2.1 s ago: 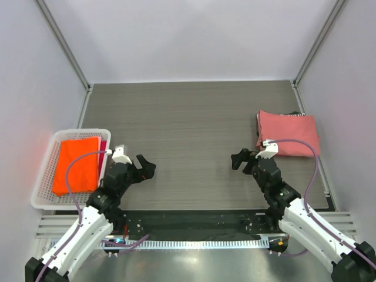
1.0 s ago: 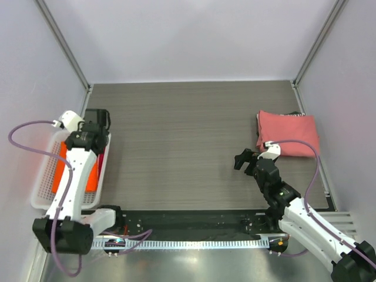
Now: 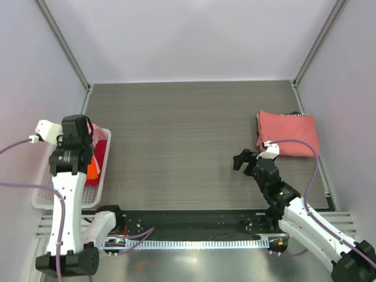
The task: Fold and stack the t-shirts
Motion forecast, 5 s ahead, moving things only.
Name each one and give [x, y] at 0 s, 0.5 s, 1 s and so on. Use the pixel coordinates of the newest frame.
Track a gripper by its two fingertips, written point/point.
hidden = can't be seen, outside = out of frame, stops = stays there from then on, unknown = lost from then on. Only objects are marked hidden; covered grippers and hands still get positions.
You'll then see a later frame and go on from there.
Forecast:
pink t-shirt: [89, 147] [97, 142] [116, 132] [128, 141] [135, 160] [135, 160] [135, 159] [136, 158] [136, 157] [136, 157] [143, 157]
orange t-shirt: [78, 157] [75, 149] [96, 137] [116, 134] [131, 138] [131, 138] [122, 133] [106, 125] [82, 152] [65, 180] [65, 178]
robot's left gripper: [82, 139]/[82, 139] [72, 135]/[72, 134] [102, 119]/[103, 119] [70, 136]/[84, 114] [101, 133]/[120, 119] [112, 141]/[132, 133] [121, 142]/[121, 142] [100, 112]/[100, 112] [50, 139]/[68, 117] [123, 149]/[144, 141] [147, 161]/[150, 160]

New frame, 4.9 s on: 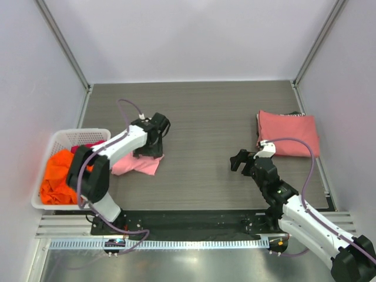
pink t-shirt: [136, 157] [171, 154] [178, 160] [182, 164] [182, 164] [184, 162] [193, 155] [201, 155] [203, 156] stops
robot's left gripper: [139, 157]/[154, 157] [187, 139]/[187, 139] [147, 160]/[166, 154] [146, 166]/[164, 160] [147, 185]/[161, 181] [153, 180]/[153, 180] [168, 189]/[168, 189] [186, 196]/[186, 196] [179, 189]/[195, 191] [169, 178]/[186, 177] [167, 172]/[183, 171]
robot's right gripper: [231, 158]/[249, 161] [231, 158]/[249, 160] [231, 158]/[248, 160] [212, 162]/[222, 161] [202, 161]/[206, 161] [191, 133]/[191, 133] [202, 106]/[215, 111] [210, 172]/[219, 172] [224, 172]/[231, 172] [227, 172]/[231, 172] [228, 173]/[230, 173]

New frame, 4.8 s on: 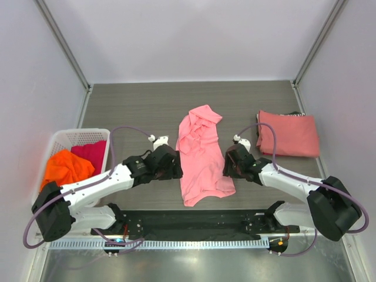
robot's left gripper: [166, 174]/[182, 172] [168, 163]/[182, 160] [183, 156]/[193, 155] [187, 150]/[188, 150] [168, 134]/[168, 134] [125, 127]/[125, 127] [123, 152]/[123, 152] [123, 158]/[123, 158] stops
robot's right gripper: [224, 172]/[233, 173] [231, 169]/[231, 169] [233, 168]/[233, 168] [233, 168]/[233, 168] [234, 167]/[234, 167] [242, 146]/[243, 146] [230, 159]/[241, 159] [230, 154]/[243, 155] [228, 149]/[240, 150] [226, 144]/[237, 145] [231, 144]/[233, 145]

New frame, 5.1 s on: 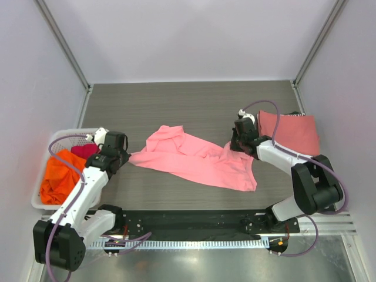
pink t-shirt: [200, 159] [201, 156] [194, 109] [222, 132] [201, 147] [177, 89] [185, 102] [193, 129] [194, 145] stops
robot's left gripper: [123, 157]/[123, 157] [125, 155]/[125, 155] [104, 101]/[104, 101] [79, 115]/[79, 115] [116, 102]/[116, 102] [87, 54]/[87, 54] [111, 99]/[111, 99] [118, 144]/[118, 144] [119, 159]/[119, 159] [120, 163]/[120, 163] [122, 162]/[122, 162]
robot's right gripper: [232, 146]/[232, 146] [233, 128]/[233, 128] [255, 72]/[255, 72] [356, 107]/[356, 107] [264, 61]/[264, 61] [270, 7]/[270, 7] [253, 75]/[253, 75] [255, 126]/[255, 126] [251, 146]/[251, 146] [250, 147]/[250, 147] [251, 138]/[251, 138]

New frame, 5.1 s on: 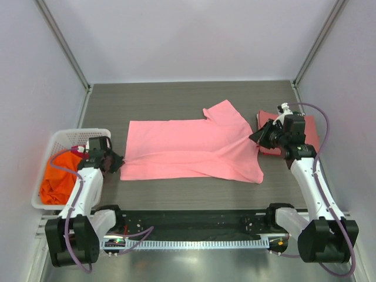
robot's left gripper: [123, 162]/[123, 162] [124, 159]/[124, 159] [123, 156]/[126, 152] [115, 162]/[125, 149] [125, 178]/[134, 166] [125, 181]/[133, 171] [127, 182]/[132, 174] [130, 172]/[130, 172] [127, 164]/[127, 164] [126, 172]/[126, 172] [119, 176]/[132, 163]
robot's right gripper: [251, 137]/[251, 137] [252, 131]/[252, 131] [245, 124]/[254, 128] [257, 149]/[264, 155] [257, 175]/[265, 183] [260, 175]/[260, 175] [262, 174]/[262, 174] [262, 174]/[262, 174] [265, 160]/[265, 161] [267, 168]/[267, 168] [261, 160]/[268, 167]

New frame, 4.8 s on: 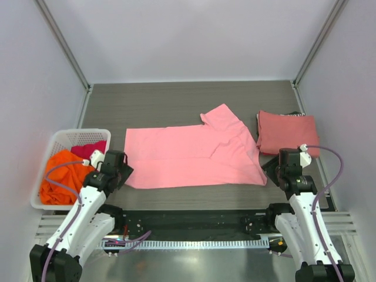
robot's left gripper: [122, 180]/[129, 170] [123, 152]/[140, 140] [131, 131]/[147, 122] [128, 130]/[143, 122] [124, 132]/[140, 125] [125, 131]/[136, 126] [129, 130]/[129, 130] [131, 129]/[131, 129] [127, 127]/[127, 127] [125, 134]/[125, 134] [123, 137]/[123, 137]
robot's right gripper: [263, 166]/[271, 175] [252, 132]/[259, 137] [234, 107]/[242, 111] [222, 105]/[230, 106] [227, 104]/[227, 104] [228, 104]/[228, 104] [229, 104]/[229, 104] [234, 101]/[234, 101] [240, 103]/[240, 103] [250, 117]/[250, 117] [256, 131]/[256, 131]

